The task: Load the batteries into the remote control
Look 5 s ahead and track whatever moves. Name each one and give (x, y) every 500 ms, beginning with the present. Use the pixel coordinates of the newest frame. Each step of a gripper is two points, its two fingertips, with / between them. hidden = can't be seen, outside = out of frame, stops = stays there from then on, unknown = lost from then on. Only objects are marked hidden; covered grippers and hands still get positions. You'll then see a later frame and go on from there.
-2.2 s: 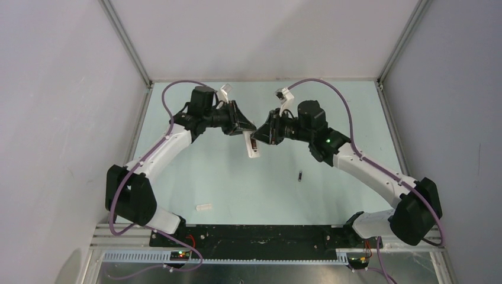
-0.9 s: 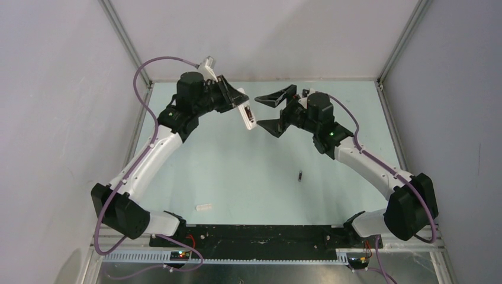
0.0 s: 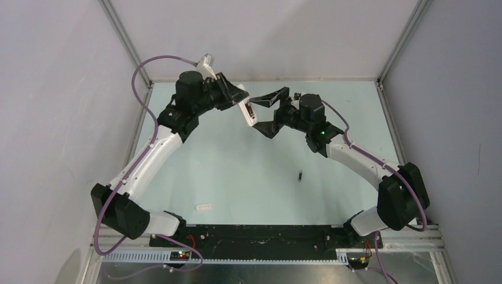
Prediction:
white remote control: (247, 105) (249, 104) (248, 104) (247, 102) (248, 104) (251, 108) (251, 110) (252, 111) (250, 113) (247, 118) (246, 127)
black and copper battery: (249, 110) (251, 109) (250, 108) (249, 107) (250, 107) (253, 112) (253, 113) (254, 114) (252, 117) (248, 123) (246, 133)
robot's left gripper: (245, 95)/(248, 93) (245, 94)/(248, 92) (245, 92)/(247, 91) (243, 92)/(246, 90) (243, 92)/(245, 89) (247, 97)/(249, 95) (247, 99)/(249, 96) (248, 100)/(249, 96) (249, 101)/(250, 98) (246, 106)/(248, 105) (249, 115)/(250, 116)
robot's right gripper: (250, 100)/(251, 123) (249, 98)/(249, 120) (248, 102)/(248, 118) (248, 101)/(248, 117) (250, 101)/(250, 114) (251, 102)/(252, 111) (252, 104)/(254, 112) (254, 105)/(259, 110) (256, 106)/(264, 110) (267, 105)/(277, 109) (255, 133)/(261, 124)

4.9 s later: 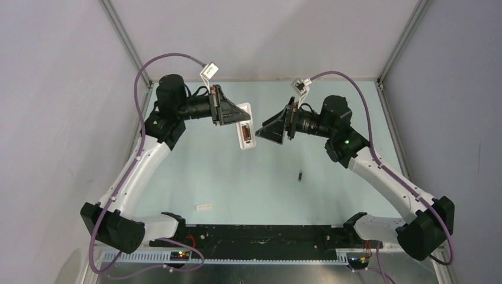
white remote control: (246, 126) (248, 131) (250, 132) (252, 132) (255, 142) (257, 151) (257, 152) (255, 146) (249, 134) (252, 130) (252, 125)
black and copper battery: (246, 133) (248, 138) (249, 138) (251, 139) (254, 148) (257, 156) (257, 157) (255, 151) (251, 139) (255, 134) (256, 127)
robot's left gripper: (249, 114)/(250, 115) (253, 120)/(253, 121) (256, 119)/(257, 120) (255, 117)/(257, 119) (252, 121)/(255, 127) (255, 136)/(256, 142) (256, 144)/(256, 145) (251, 132)/(252, 134) (245, 123)/(247, 123) (246, 123)/(247, 122) (244, 115)/(245, 114)
robot's right gripper: (256, 131)/(263, 123) (251, 139)/(254, 128) (246, 145)/(247, 137) (245, 144)/(245, 141) (253, 158)/(252, 155) (256, 169)/(256, 167) (256, 168)/(256, 166) (259, 151)/(264, 143) (285, 136)/(295, 137) (297, 154)/(307, 156) (299, 167)/(306, 168)

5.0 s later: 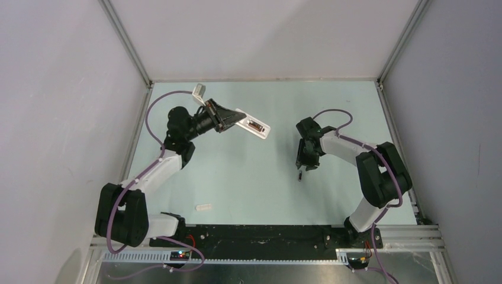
white remote control: (252, 124) (252, 124) (252, 123) (255, 119) (259, 128) (259, 135) stops
black and copper battery: (256, 126) (256, 126) (256, 125) (259, 119) (263, 129) (262, 136) stops
black battery: (300, 176) (300, 168) (302, 150) (292, 113) (269, 115) (261, 129) (260, 131) (260, 131) (262, 132) stops
robot's left gripper: (244, 115)/(245, 114) (244, 118)/(245, 117) (243, 116)/(243, 114) (248, 108)/(247, 105) (255, 120)/(254, 117) (256, 126)/(256, 123) stops
robot's right gripper: (299, 167)/(306, 169) (301, 172)/(303, 172) (303, 156)/(304, 156) (297, 100)/(298, 100) (269, 108)/(270, 107) (260, 125)/(261, 124) (260, 128)/(260, 127) (260, 131)/(261, 129) (263, 137)/(264, 131) (264, 139)/(265, 133) (263, 142)/(267, 128)

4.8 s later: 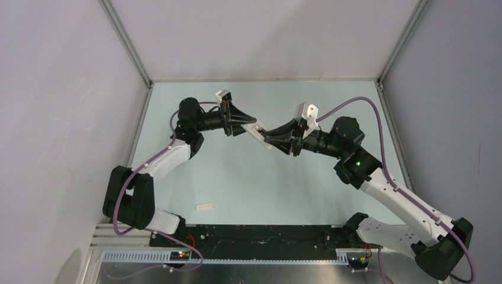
white remote control: (258, 134) (260, 136) (262, 141) (263, 143) (263, 143) (263, 143) (263, 143) (263, 142) (262, 140) (261, 141) (261, 146)
black and copper battery: (262, 134) (264, 136) (265, 143) (265, 145) (265, 145) (265, 145) (265, 145) (265, 144) (265, 141) (262, 143) (262, 149)
black battery: (263, 133) (266, 135) (268, 142) (268, 144) (268, 144) (268, 144) (268, 144) (267, 143) (267, 141) (265, 143) (265, 148)
robot's left gripper: (257, 124)/(257, 121) (258, 126)/(258, 123) (261, 132)/(261, 129) (262, 133)/(262, 131) (262, 133)/(262, 131) (263, 133)/(263, 131) (263, 134)/(263, 131) (263, 132)/(263, 130) (263, 129)/(263, 127) (262, 129)/(262, 127) (263, 133)/(263, 131)
robot's right gripper: (264, 138)/(266, 133) (267, 138)/(273, 126) (273, 145)/(273, 145) (272, 147)/(272, 147) (273, 150)/(273, 150) (271, 150)/(272, 149) (270, 149)/(270, 148) (269, 148)/(269, 147) (269, 145)/(269, 145) (266, 146)/(266, 146) (262, 145)/(262, 145)

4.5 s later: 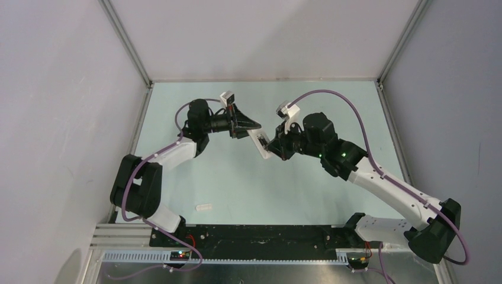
white remote control: (260, 141) (261, 146) (261, 152) (261, 157) (232, 151) (203, 148) (185, 150) (182, 152) (178, 154) (188, 152) (197, 151)
black and copper battery: (262, 144) (262, 149) (262, 155) (262, 161) (235, 154) (208, 151) (191, 153) (187, 154) (183, 154) (193, 153) (201, 152)
black battery: (264, 143) (265, 148) (265, 154) (265, 160) (237, 153) (210, 150) (192, 152) (188, 153) (184, 154) (193, 152) (202, 151)
white battery cover: (204, 207) (204, 207) (204, 207) (204, 207) (204, 207) (204, 207) (204, 207) hidden hidden hidden (250, 191)
robot's left gripper: (262, 129)/(262, 127) (262, 133)/(263, 131) (263, 137)/(263, 135) (261, 143)/(262, 142) (232, 137)/(234, 135) (199, 138)/(201, 136) (177, 143)/(179, 141) (171, 146)/(173, 143) (171, 146)/(173, 143) (185, 145)/(187, 143) (192, 141)/(194, 139)
robot's right gripper: (265, 147)/(265, 147) (261, 144)/(261, 144) (260, 145)/(262, 144) (258, 149)/(276, 136) (256, 159)/(270, 147) (220, 194)/(228, 179) (201, 208)/(205, 192) (202, 207)/(203, 196) (216, 203)/(217, 196) (246, 193)/(247, 186) (248, 162)/(254, 158)

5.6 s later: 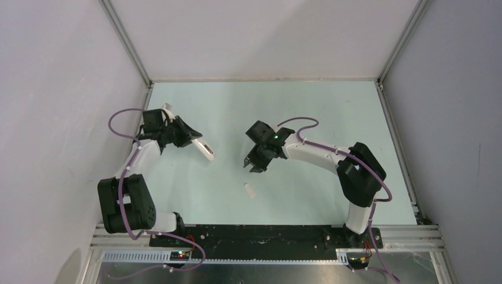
white remote control: (203, 147) (204, 148) (205, 149) (205, 149) (206, 149) (217, 149) (229, 133) (232, 113) stops
black and copper battery: (208, 149) (209, 150) (209, 151) (210, 151) (211, 151) (221, 151) (232, 135) (235, 115) stops
black battery: (209, 148) (210, 149) (211, 150) (212, 150) (213, 150) (223, 150) (234, 134) (236, 113) stops
white battery cover: (250, 191) (250, 191) (250, 191) (250, 191) (250, 188) (250, 155) (242, 121) (234, 101) (228, 98) (224, 101) (224, 101)
robot's left gripper: (199, 137)/(201, 135) (201, 139)/(203, 137) (201, 139)/(203, 137) (202, 140)/(204, 137) (202, 140)/(204, 137) (214, 141)/(216, 138) (228, 119)/(228, 117) (228, 99)/(227, 97) stops
robot's right gripper: (246, 166)/(251, 170) (243, 180)/(246, 183) (246, 182)/(248, 185) (247, 183)/(248, 185) (247, 182)/(247, 182) (246, 147)/(246, 147) (237, 111)/(237, 111) (233, 93)/(233, 93) (228, 92)/(228, 92) (223, 92)/(223, 92) (224, 93)/(224, 93)

